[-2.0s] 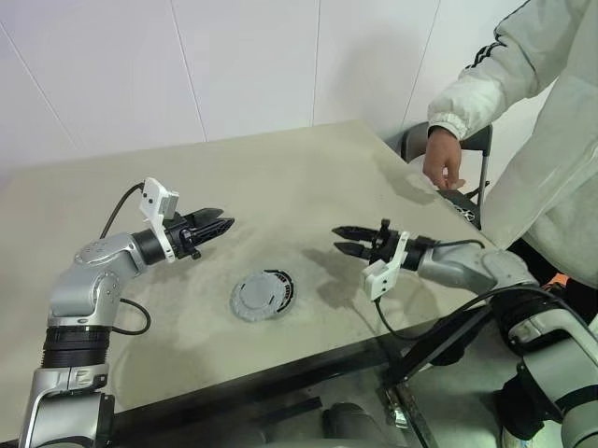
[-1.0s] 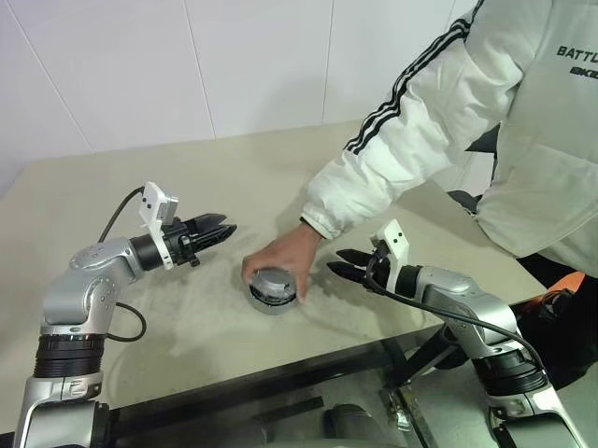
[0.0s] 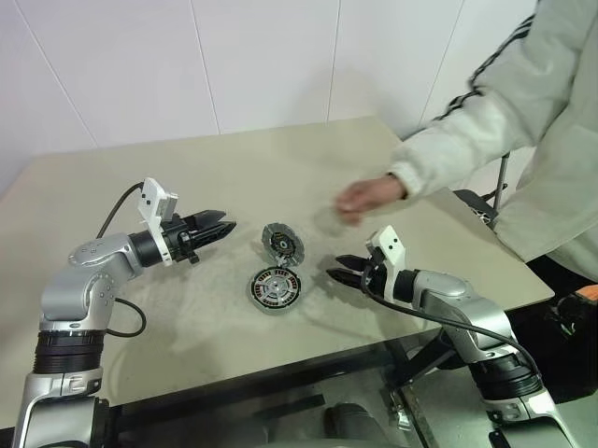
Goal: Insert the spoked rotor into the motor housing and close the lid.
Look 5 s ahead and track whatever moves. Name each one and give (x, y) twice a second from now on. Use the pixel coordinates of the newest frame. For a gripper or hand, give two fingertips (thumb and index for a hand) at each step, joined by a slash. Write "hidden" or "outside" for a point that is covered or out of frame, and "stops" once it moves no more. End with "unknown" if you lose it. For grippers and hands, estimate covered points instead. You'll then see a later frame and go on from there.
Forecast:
round grey motor lid: (282, 244) (282, 244) (282, 243) (281, 243) (280, 243) (285, 246) (272, 272) (288, 282) (298, 289) (307, 293) (290, 298)
grey motor housing with rotor: (276, 289) (275, 289) (275, 289) (275, 289) (274, 290) (276, 292) (277, 299) (287, 298) (293, 297) (297, 298) (284, 308)
left gripper: (226, 213)/(236, 223) (227, 213)/(237, 223) (229, 214)/(239, 224) (229, 214)/(239, 224) (228, 215)/(239, 224) (229, 216)/(239, 225) (232, 219)/(242, 229) (232, 226)/(242, 236) stops
right gripper: (335, 258)/(325, 271) (325, 249)/(316, 259) (309, 238)/(301, 246) (301, 242)/(294, 251) (298, 239)/(292, 248) (300, 237)/(296, 243) (283, 259)/(284, 266) (301, 271)/(304, 276) (306, 276)/(310, 287) (307, 274)/(313, 294) (301, 271)/(306, 289)
human hand: (356, 222)/(338, 215) (574, 249)/(553, 250) outside outside outside outside outside outside outside outside outside

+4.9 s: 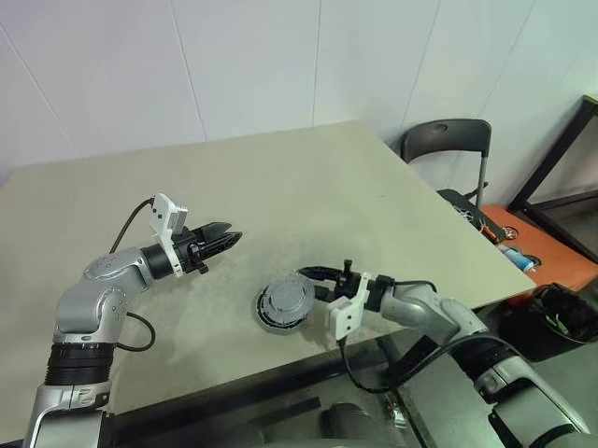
round grey motor lid: (289, 298) (294, 301) (297, 300) (301, 300) (297, 299) (301, 299) (293, 298) (275, 294) (246, 284) (258, 286) (290, 290)
grey motor housing with rotor: (282, 308) (290, 307) (293, 307) (296, 306) (292, 305) (296, 305) (290, 304) (271, 301) (240, 295) (253, 297) (285, 297)
right gripper: (297, 271)/(303, 288) (317, 273)/(320, 291) (330, 294)/(332, 313) (343, 316)/(343, 335) (334, 328)/(332, 346) (332, 325)/(332, 329) (314, 323)/(314, 326) (292, 317)/(292, 320) (261, 301)/(261, 304) (283, 304)/(283, 308) (347, 309)/(347, 313)

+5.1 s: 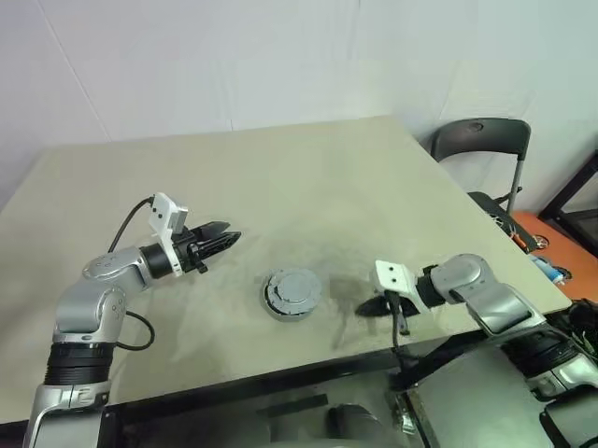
round grey motor lid: (294, 290) (290, 289) (288, 288) (286, 289) (283, 289) (284, 288) (284, 288) (281, 288) (278, 287) (271, 290) (272, 291)
grey motor housing with rotor: (290, 297) (287, 295) (285, 295) (284, 294) (280, 295) (280, 295) (279, 294) (277, 294) stops
right gripper: (355, 310)/(355, 314) (333, 260)/(333, 265) (305, 255)/(303, 279) (292, 257)/(290, 285) (290, 256)/(285, 295) (284, 268)/(281, 307) (284, 269)/(279, 303) (282, 269)/(277, 299) (280, 268)/(273, 296) (274, 272)/(265, 299) (274, 273)/(266, 302)

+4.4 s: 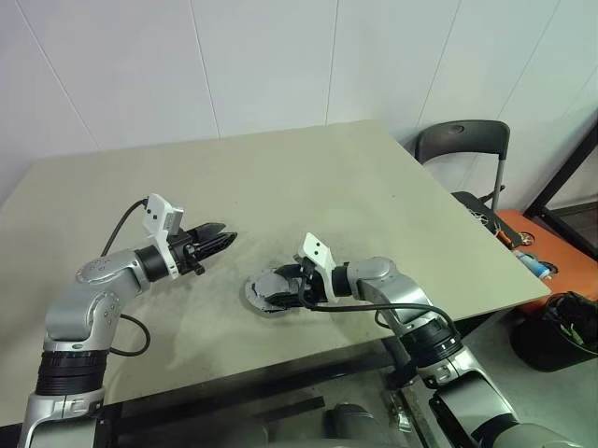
left gripper: (226, 225)/(237, 233) (226, 225)/(238, 234) (227, 226)/(238, 235) (228, 226)/(239, 235) (229, 226)/(240, 235) (229, 226)/(241, 235) (229, 227)/(240, 236) (226, 232)/(236, 241) (224, 234)/(235, 244) (224, 234)/(235, 244) (243, 245)/(253, 257)

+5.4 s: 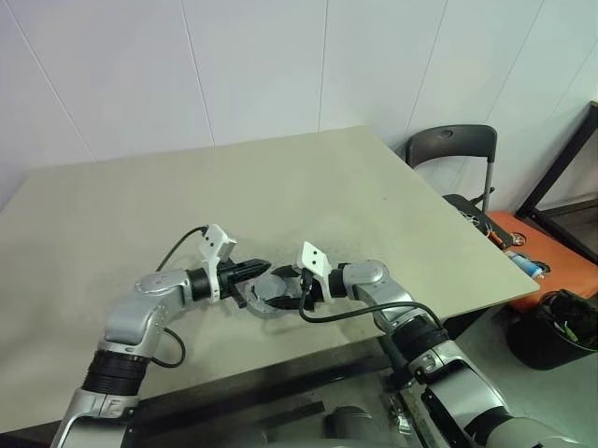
left gripper: (267, 261)/(271, 265) (278, 274)/(280, 278) (274, 281)/(277, 285) (275, 284)/(277, 287) (271, 288)/(274, 291) (273, 288)/(276, 291) (274, 285)/(277, 288) (274, 281)/(277, 285) (272, 279)/(275, 282) (274, 284)/(277, 287) (276, 283)/(278, 286)
right gripper: (270, 272)/(264, 301) (270, 272)/(264, 301) (269, 272)/(263, 302) (270, 275)/(263, 304) (271, 280)/(264, 309) (275, 278)/(267, 311) (284, 267)/(274, 295) (297, 247)/(283, 264) (296, 287)/(293, 289) stops

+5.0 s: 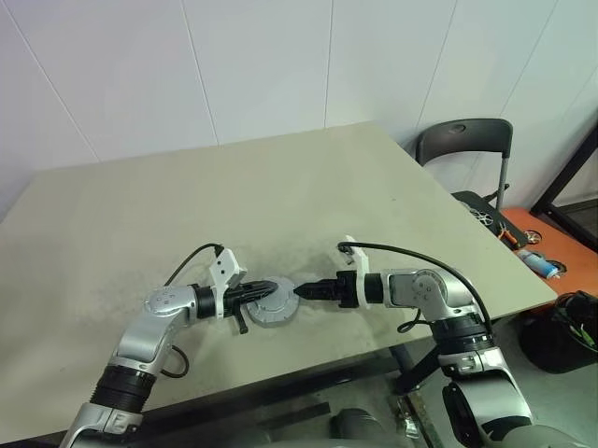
left gripper: (276, 283)/(278, 286) (276, 283)/(278, 286) (266, 276)/(269, 280) (255, 274)/(259, 278) (237, 262)/(241, 265) (148, 149)/(152, 152) (178, 187)/(181, 189) (220, 218)/(224, 222) (232, 246)/(235, 250) (245, 277)/(248, 281) (253, 288)/(256, 292)
right gripper: (295, 289)/(292, 291) (295, 288)/(292, 290) (295, 287)/(292, 289) (293, 286)/(291, 287) (290, 284)/(287, 287) (287, 281)/(285, 283) (289, 280)/(286, 283) (287, 282)/(284, 284) (309, 283)/(306, 285) stops

